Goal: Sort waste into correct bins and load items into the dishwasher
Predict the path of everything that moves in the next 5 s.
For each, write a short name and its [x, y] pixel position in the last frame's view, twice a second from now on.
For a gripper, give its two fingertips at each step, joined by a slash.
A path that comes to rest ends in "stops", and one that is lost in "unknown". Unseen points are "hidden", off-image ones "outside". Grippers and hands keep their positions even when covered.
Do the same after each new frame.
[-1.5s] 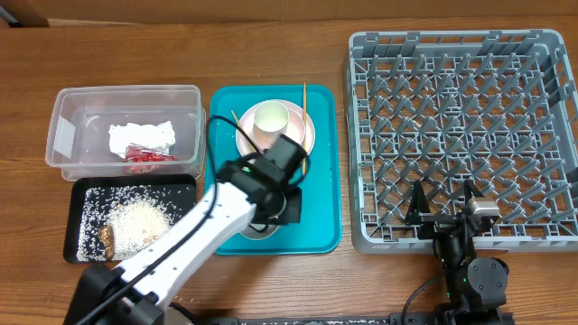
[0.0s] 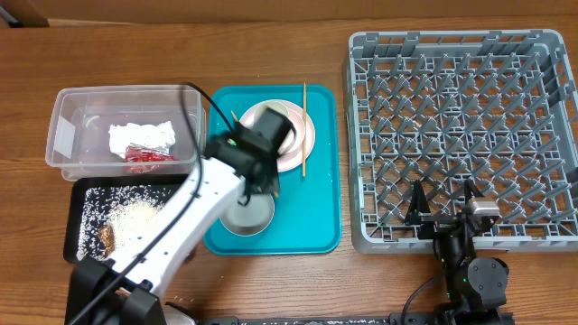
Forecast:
robot's left gripper: [242, 182]/[258, 180] [237, 150]/[240, 149] [239, 149]/[239, 149] [196, 139]/[197, 139] [163, 157]/[210, 129] [123, 162]/[163, 123] [96, 180]/[135, 136] [109, 175]/[148, 137] [121, 176]/[160, 144] [129, 179]/[167, 152] [130, 180]/[167, 152]
robot's right gripper: [417, 182]/[466, 181] [417, 182]/[466, 181] [417, 182]/[466, 181] [413, 188]/[463, 180] [396, 155]/[445, 145] [347, 140]/[360, 139] [273, 163]/[288, 158] [252, 165]/[266, 159] [251, 170]/[265, 163] stops

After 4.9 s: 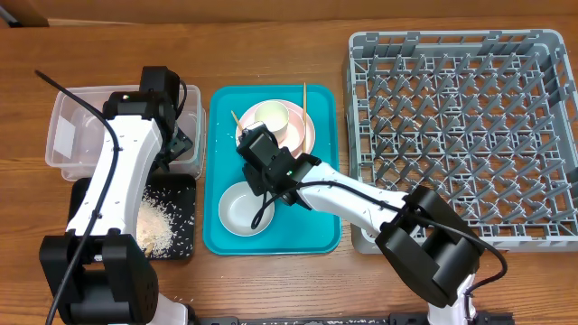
wooden chopstick: [255, 153] [256, 152] [257, 151] [257, 151] [257, 151] [257, 151] [257, 152] [257, 152] [255, 148] [271, 125] [329, 97]
robot's right gripper: [254, 169]/[266, 163] [258, 174]/[271, 167] [277, 190]/[291, 183] [271, 194]/[285, 188] [268, 190]/[281, 184] [271, 192]/[279, 189] [272, 192]/[277, 190] [273, 193]/[277, 191] [275, 193]/[276, 192] [271, 173]/[271, 172] [354, 148]/[354, 148]

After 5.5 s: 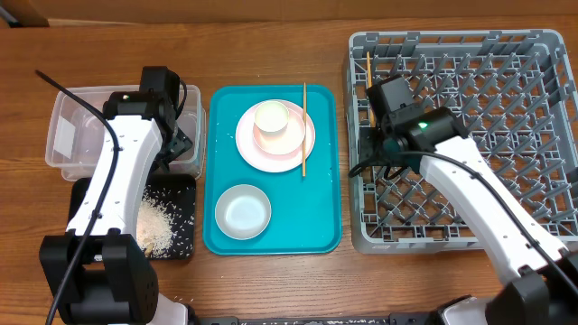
wooden chopstick: [371, 100] [360, 129] hidden hidden hidden [359, 133] [359, 133] [359, 133] hidden hidden [359, 133]
wooden chopstick: [304, 129] [304, 129] [304, 129] [304, 129] [304, 129] [304, 129] [304, 129] [304, 129] [318, 118] [337, 101] [360, 99]
robot's right gripper: [374, 151]/[374, 151] [366, 154]/[378, 154] [343, 149]/[354, 150] [317, 154]/[328, 155] [307, 167]/[317, 167] [304, 168]/[314, 168] [301, 165]/[312, 165] [305, 168]/[310, 169] [307, 168]/[309, 168] [330, 149]/[331, 149] [366, 148]/[367, 148]

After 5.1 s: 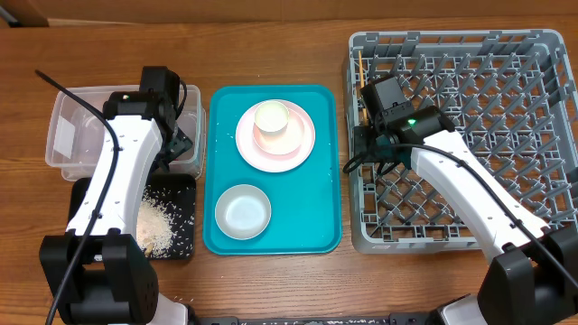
wooden chopstick: [365, 99] [364, 103] [364, 106] [363, 115] [362, 128] [361, 131] stops
robot's right gripper: [366, 148]/[367, 148] [367, 152]/[368, 152] [368, 154]/[369, 154] [368, 155]/[371, 155] [366, 155]/[374, 155] [364, 151]/[373, 151] [358, 139]/[370, 139] [353, 141]/[366, 141] stops

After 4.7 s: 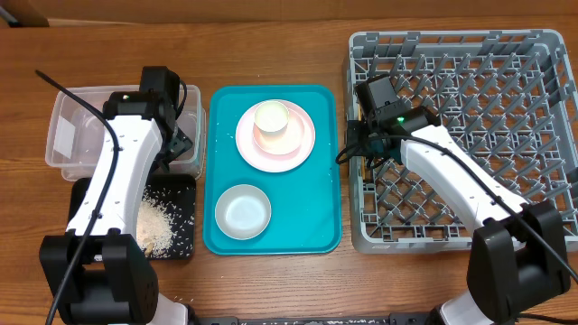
robot's right gripper: [353, 143]/[358, 143] [353, 142]/[357, 143] [352, 142]/[356, 143] [351, 145]/[356, 145] [349, 144]/[356, 145] [344, 140]/[361, 140] [317, 132]/[332, 132] [238, 189]/[251, 181] [205, 227]/[218, 216] [208, 232]/[219, 222] [218, 232]/[226, 225]

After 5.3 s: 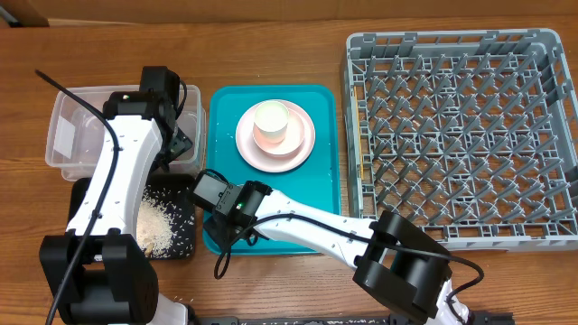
small grey bowl: hidden [256, 202] [265, 198] [266, 200] hidden hidden [375, 90] [386, 74] [381, 71] [388, 77] [399, 84]
robot's right gripper: [223, 231]/[229, 225] [235, 221]/[241, 216] [240, 215]/[247, 210] [244, 214]/[246, 213] [250, 212]/[250, 212] [274, 168]/[274, 168] [354, 102]/[354, 102] [395, 74]/[395, 74] [386, 74]/[386, 74] [398, 77]/[398, 77] [402, 78]/[407, 79]

